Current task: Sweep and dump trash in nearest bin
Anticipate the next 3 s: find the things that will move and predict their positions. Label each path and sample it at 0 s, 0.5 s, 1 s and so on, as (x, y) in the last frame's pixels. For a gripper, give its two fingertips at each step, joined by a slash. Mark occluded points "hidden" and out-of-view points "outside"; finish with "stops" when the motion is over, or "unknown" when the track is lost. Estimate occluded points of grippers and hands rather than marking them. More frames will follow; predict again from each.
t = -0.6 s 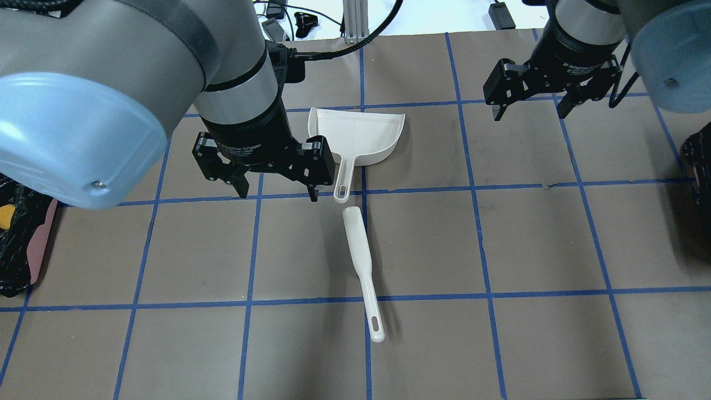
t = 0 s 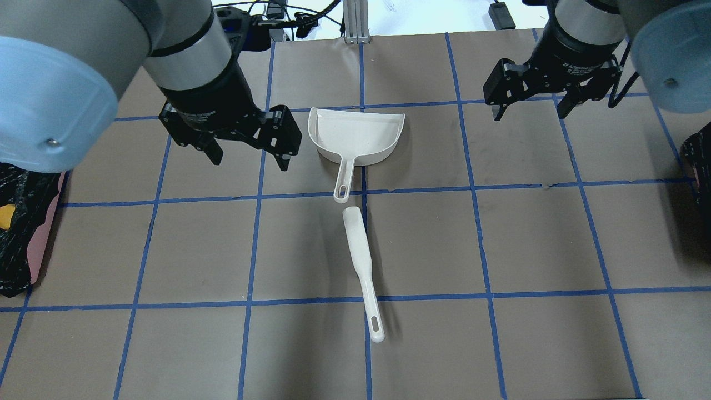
robot's left gripper: (225, 162)/(286, 167) (168, 136)/(225, 145) (148, 132)/(205, 142) stops

